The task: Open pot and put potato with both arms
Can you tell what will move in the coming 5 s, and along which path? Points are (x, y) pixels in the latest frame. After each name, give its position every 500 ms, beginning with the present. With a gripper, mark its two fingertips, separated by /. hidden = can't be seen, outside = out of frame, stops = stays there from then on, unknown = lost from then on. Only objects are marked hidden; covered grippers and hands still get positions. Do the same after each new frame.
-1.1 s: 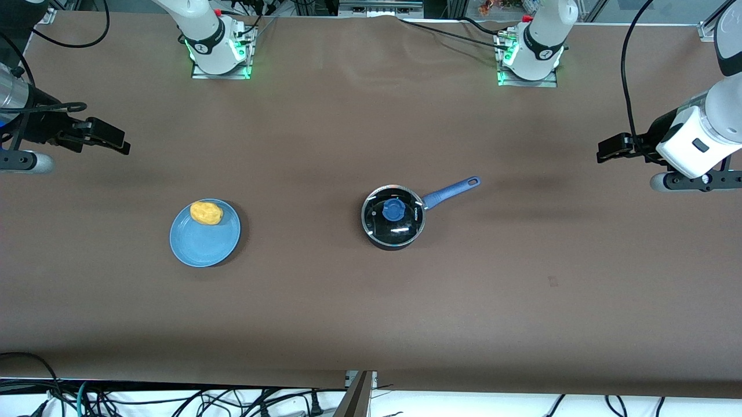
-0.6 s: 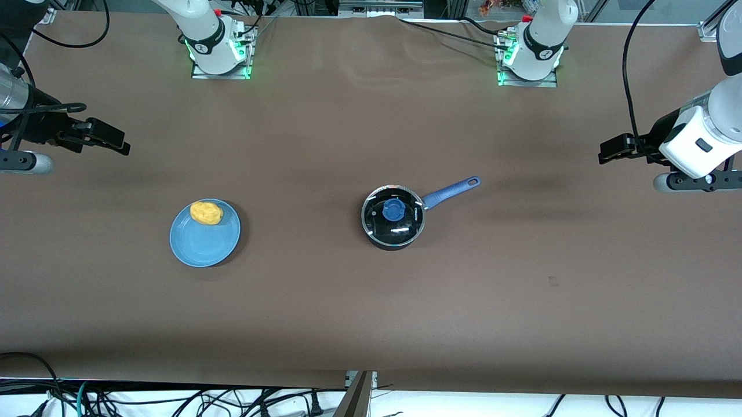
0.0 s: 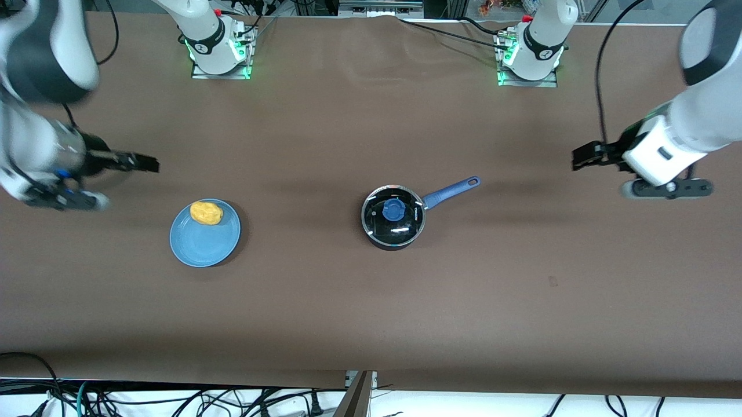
yellow potato: (206, 213) (206, 213) (206, 213) (206, 213) (209, 211) (239, 203) (304, 196) (346, 201) (357, 204) (374, 209) (391, 215)
glass lid with blue knob: (393, 215) (393, 215) (393, 215) (393, 215) (393, 215) (393, 215) (393, 215) (393, 216) (409, 219) (477, 227) (546, 235)
robot's left gripper: (575, 165)/(618, 165) (480, 192)/(518, 189) (413, 204)/(448, 198) (386, 205)/(419, 202) (380, 205)/(413, 205) (378, 208)/(411, 209) (381, 213)/(408, 213) (384, 214)/(405, 214) (385, 218)/(407, 218) (419, 224)/(442, 225) (542, 249)/(565, 258)
robot's right gripper: (116, 165)/(155, 168) (164, 214)/(197, 207) (193, 225)/(218, 205) (192, 226)/(214, 205) (201, 218)/(218, 205) (224, 207)/(243, 201) (298, 195)/(316, 196) (341, 201)/(359, 206) (344, 202)/(362, 207) (347, 205)/(364, 211) (383, 204)/(404, 212)

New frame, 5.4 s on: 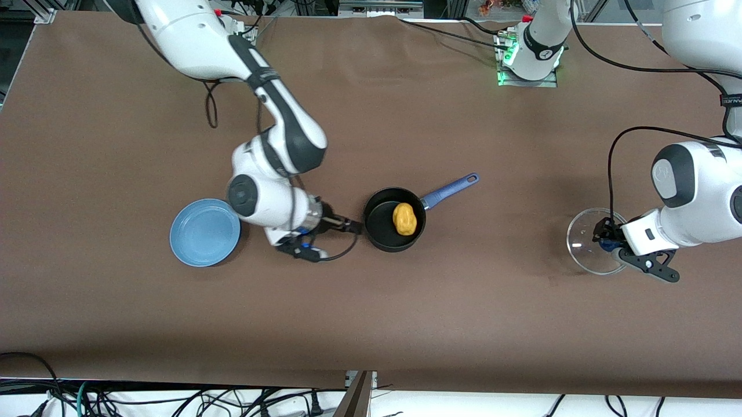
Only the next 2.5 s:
robot's left gripper: (596, 239)/(617, 249) (596, 243)/(614, 253) (593, 240)/(621, 255) (592, 207)/(627, 217) (598, 165)/(640, 170) (613, 152)/(658, 155)
robot's right gripper: (331, 222)/(359, 229) (217, 225)/(250, 227) (125, 157)/(166, 159) stops

